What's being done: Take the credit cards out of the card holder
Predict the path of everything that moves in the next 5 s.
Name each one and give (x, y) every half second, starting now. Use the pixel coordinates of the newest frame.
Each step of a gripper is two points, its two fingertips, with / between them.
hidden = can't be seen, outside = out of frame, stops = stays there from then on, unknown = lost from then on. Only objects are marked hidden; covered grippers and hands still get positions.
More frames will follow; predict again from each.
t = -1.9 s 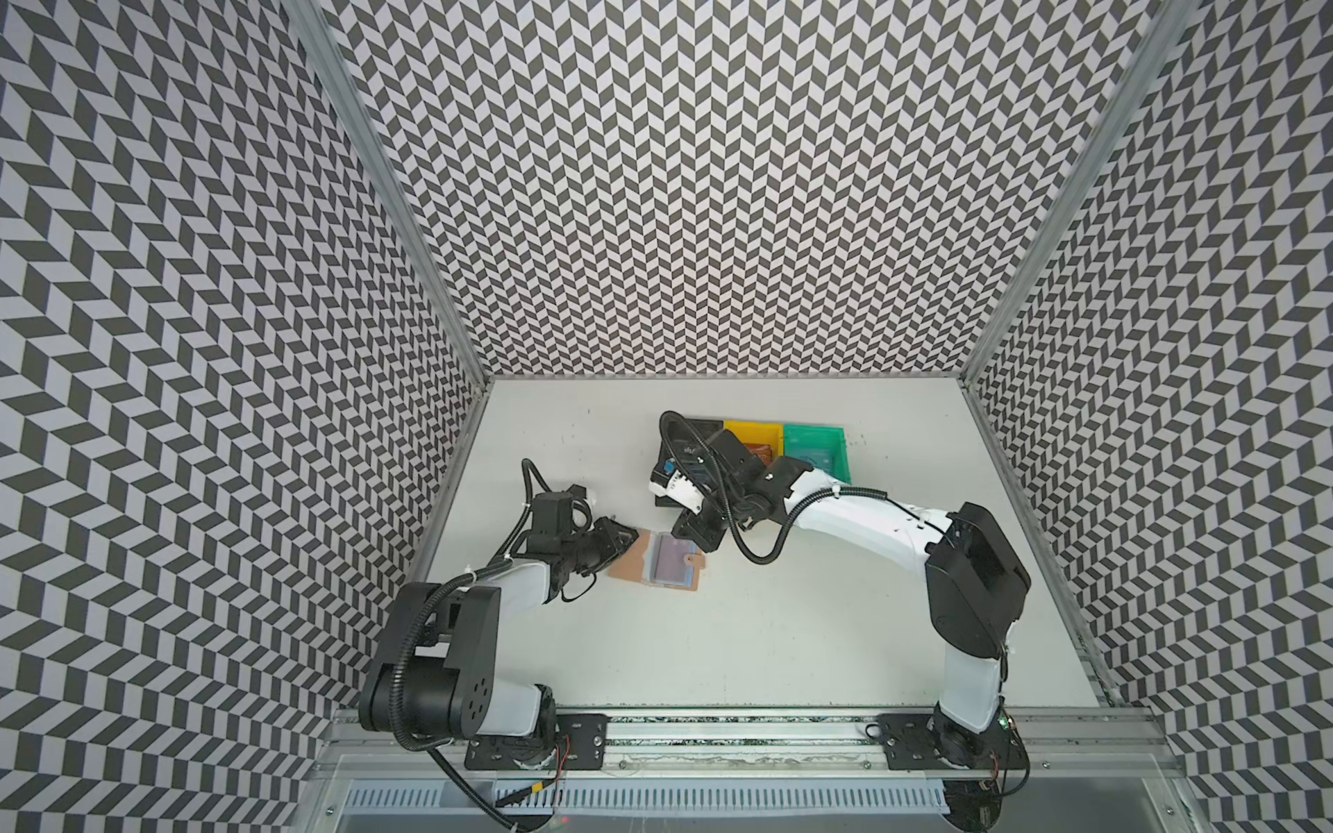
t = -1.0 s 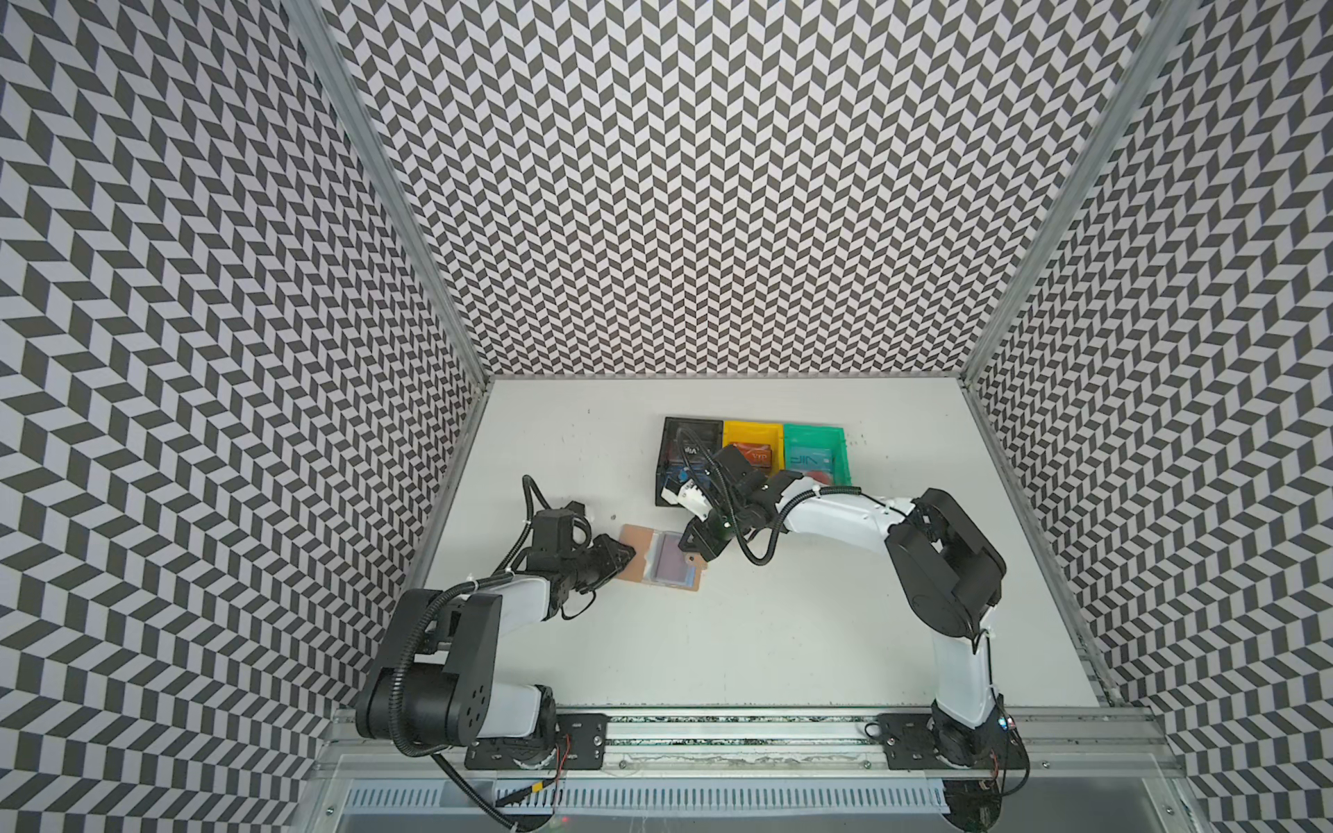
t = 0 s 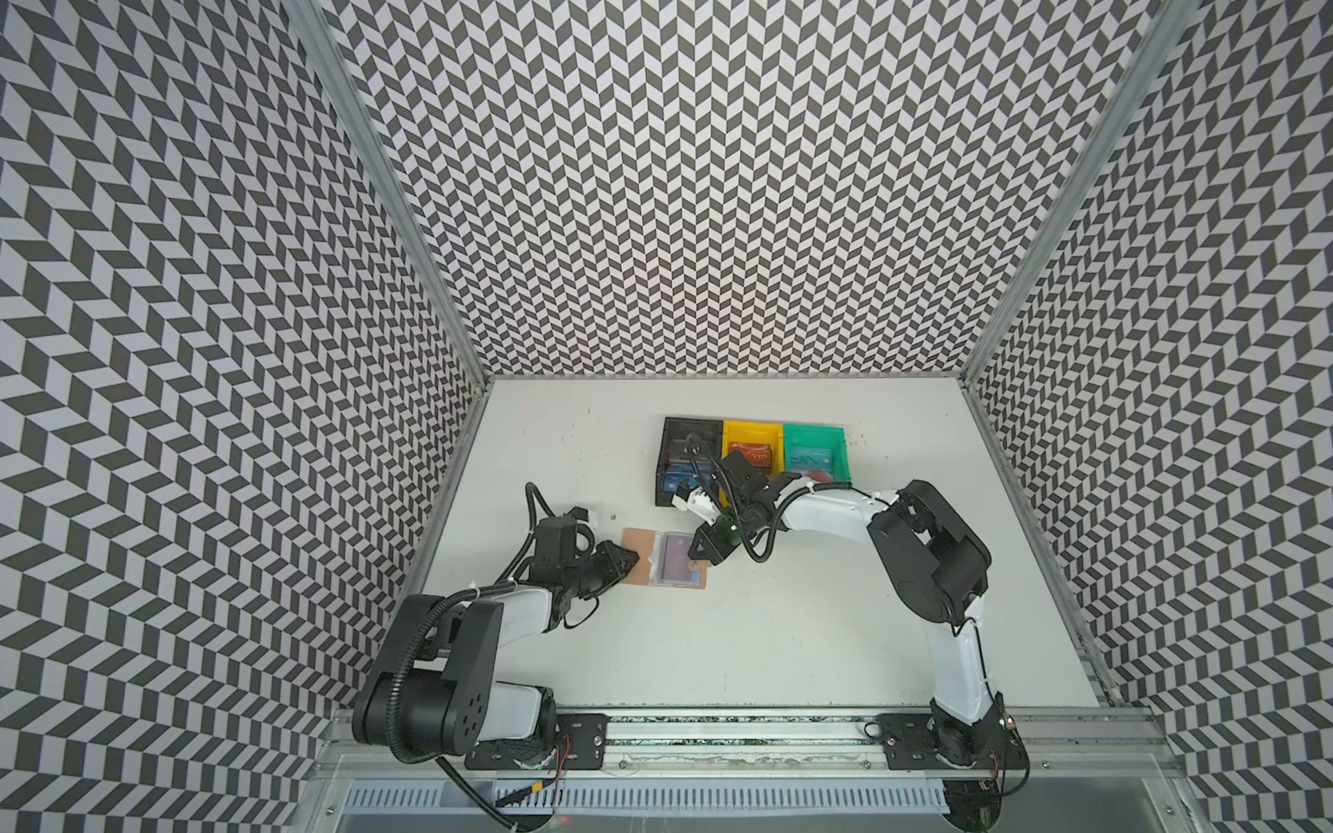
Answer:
robot's left gripper: (633, 561)/(638, 558) (636, 564)/(640, 560) (636, 564)/(640, 560) (623, 560)/(635, 551) (633, 537)/(638, 533) (644, 553)/(650, 548) (648, 562)/(654, 557) stops

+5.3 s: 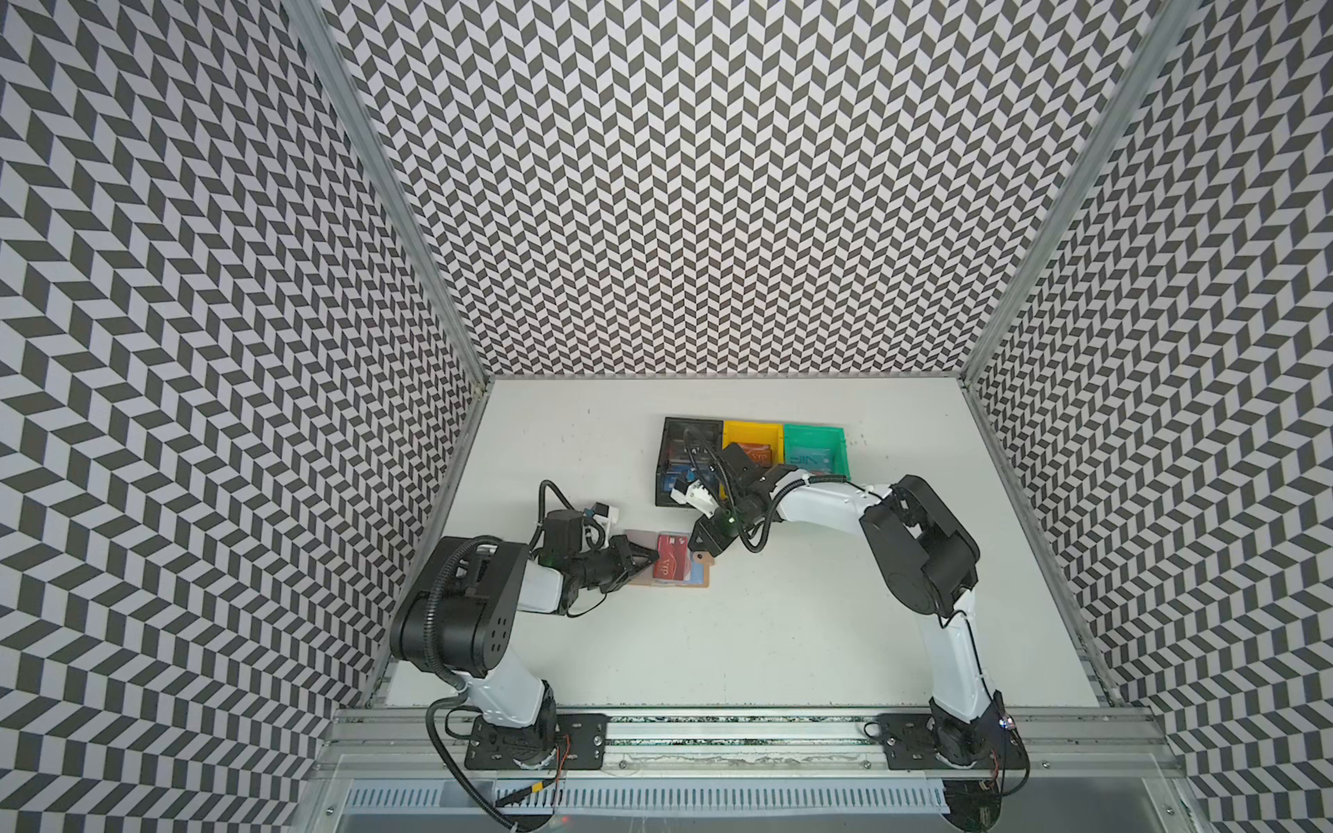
red credit card: (671, 556) (671, 556) (667, 556) (657, 555) (644, 547) (637, 531) (650, 512) (654, 506) (660, 505) (667, 503) (684, 479)
robot's left gripper: (656, 557)/(657, 555) (658, 556)/(659, 556) (659, 556)/(659, 556) (644, 553)/(644, 553) (629, 545)/(629, 544) (625, 525)/(625, 525) (635, 508)/(635, 508) (641, 501)/(641, 501) (646, 500)/(646, 500) (650, 503)/(650, 503) (649, 515)/(650, 515)
robot's right gripper: (690, 549)/(691, 548) (690, 549)/(691, 548) (690, 549)/(691, 548) (690, 549)/(691, 548) (691, 550)/(692, 549) (690, 547)/(695, 542) (686, 519)/(692, 514) (674, 511)/(677, 506) (669, 519)/(671, 515) (666, 513)/(666, 513) (680, 476)/(681, 476)

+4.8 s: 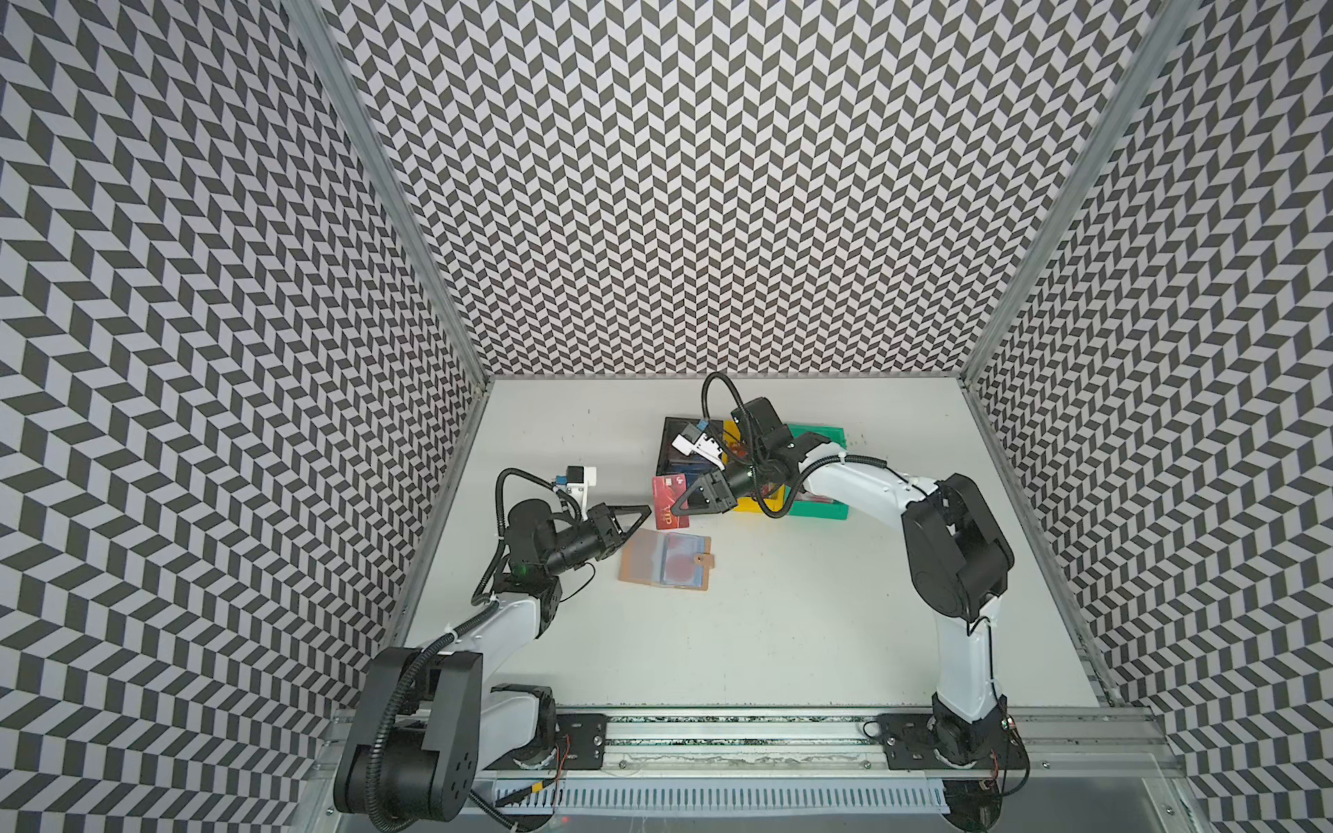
red credit card: (671, 502) (704, 444) (742, 466) (748, 483) (750, 487) (750, 487) (750, 486) (750, 485) (750, 485) (750, 485) hidden
robot's left gripper: (650, 510)/(650, 510) (650, 516)/(650, 516) (650, 521)/(650, 521) (649, 522)/(649, 522) (649, 530)/(649, 530) (648, 532)/(648, 531) (649, 532)/(649, 532) (650, 536)/(650, 536) (647, 550)/(647, 550) stops
robot's right gripper: (673, 509)/(673, 509) (712, 451)/(713, 450) (753, 465)/(753, 463) (764, 485)/(765, 484) (761, 496)/(762, 494) (760, 496)/(761, 492) (760, 490)/(762, 482) (753, 480)/(757, 468) (700, 521)/(703, 516) (687, 562)/(688, 561) (699, 557)/(700, 556)

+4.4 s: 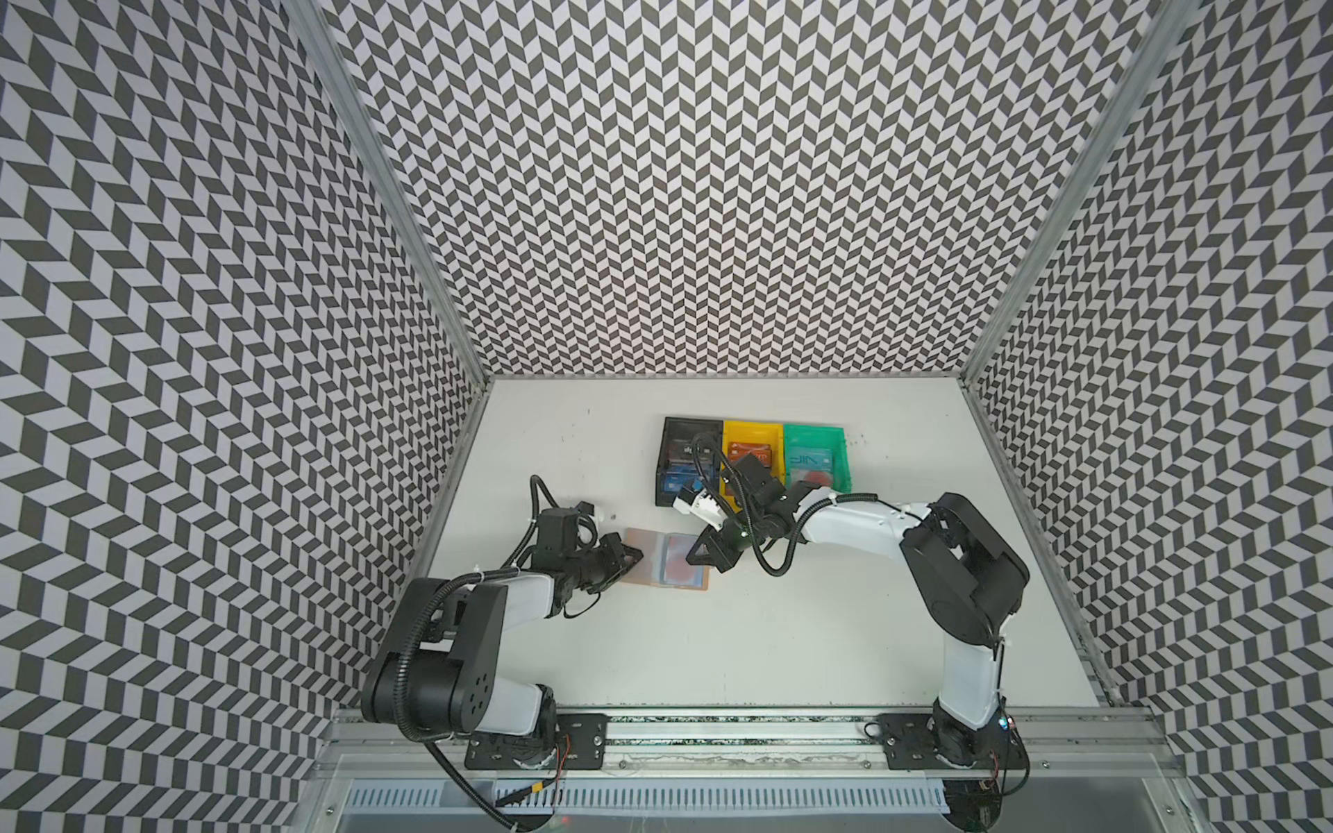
robot's left gripper: (641, 555)/(642, 555) (640, 557)/(640, 557) (641, 557)/(641, 557) (642, 557)/(642, 557) (642, 557)/(642, 557) (633, 521)/(635, 520) (658, 527)/(659, 526) (661, 557)/(662, 557) stops

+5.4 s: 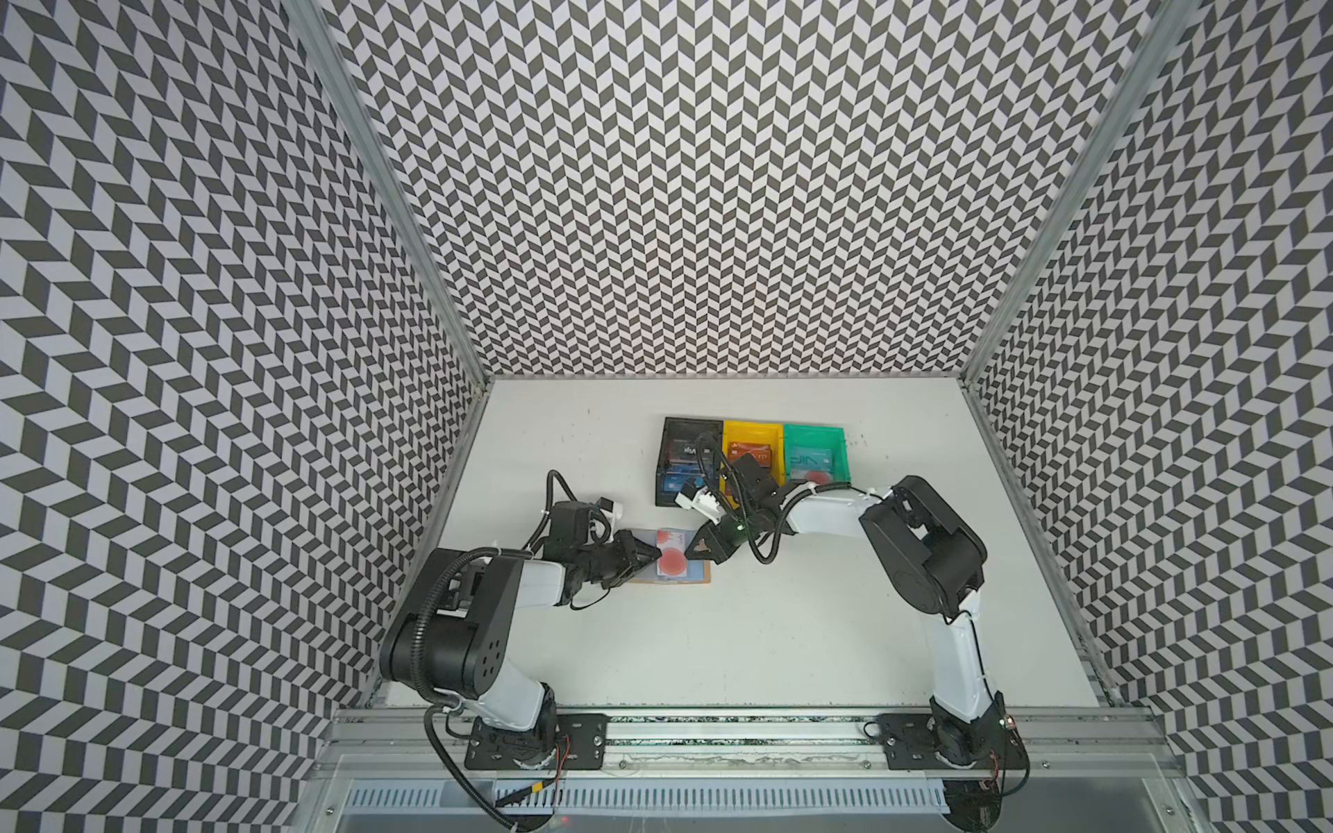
white card with red circles: (671, 554) (671, 554) (666, 553) (656, 552) (648, 544) (641, 535) (658, 520) (674, 513) stops
robot's left gripper: (658, 555)/(661, 553) (662, 552)/(662, 552) (653, 552)/(654, 552) (647, 550)/(647, 550) (629, 546)/(629, 546) (628, 541)/(628, 541) (643, 512)/(643, 512) (663, 511)/(663, 511) stops
robot's right gripper: (687, 556)/(688, 556) (687, 556)/(688, 556) (687, 556)/(688, 555) (688, 556)/(689, 555) (688, 556)/(689, 555) (690, 555)/(691, 554) (698, 525)/(704, 520) (703, 517)/(709, 512) (699, 519)/(702, 514) stops

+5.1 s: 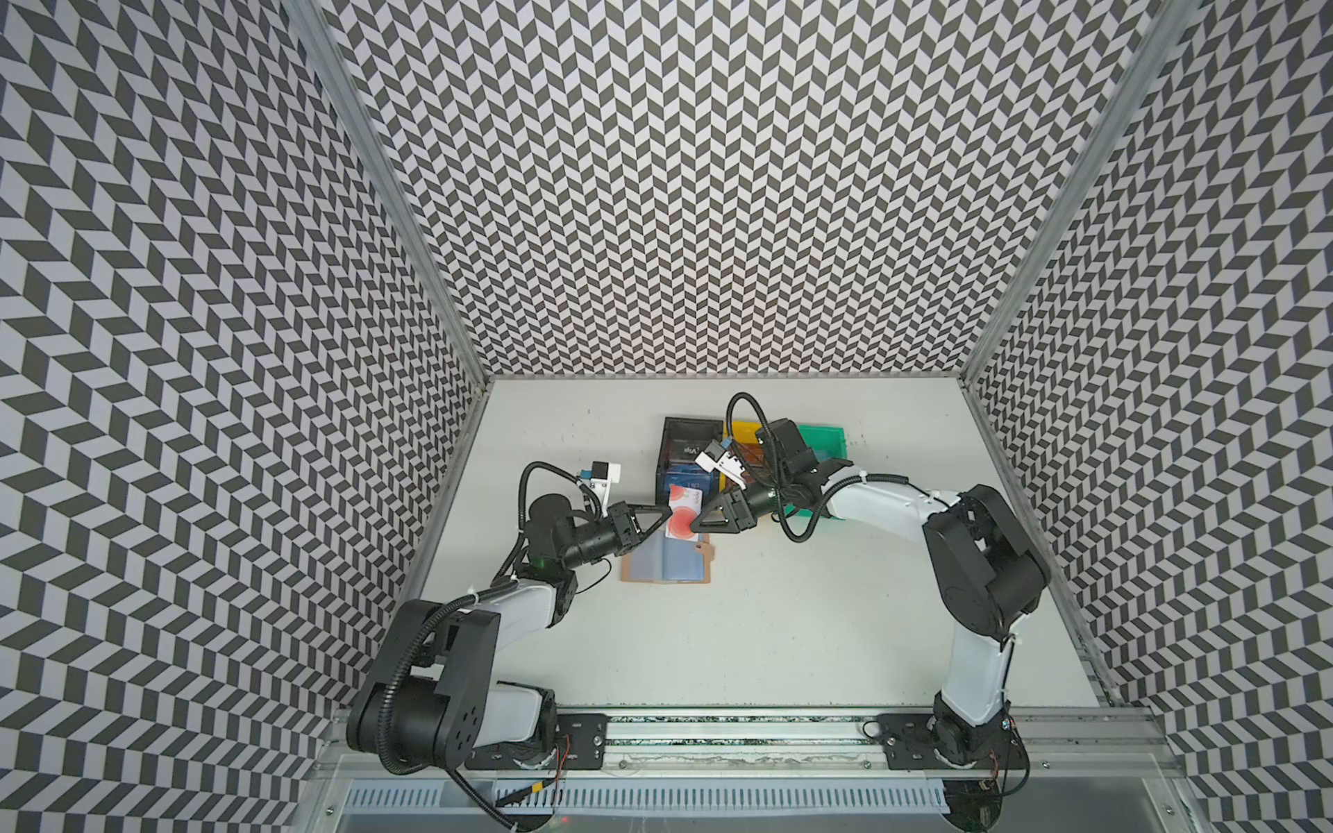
white card with red circles: (683, 514) (683, 514) (689, 498) (749, 483) (805, 483) stops
robot's right gripper: (691, 528)/(694, 524) (692, 529)/(692, 529) (700, 512)/(700, 512) (760, 491)/(761, 489) (816, 469)/(816, 467) (840, 475)/(840, 472) (838, 491)/(837, 489) (836, 498)/(836, 496) (833, 499)/(833, 497) (831, 495)/(831, 492) (827, 493)/(826, 487)

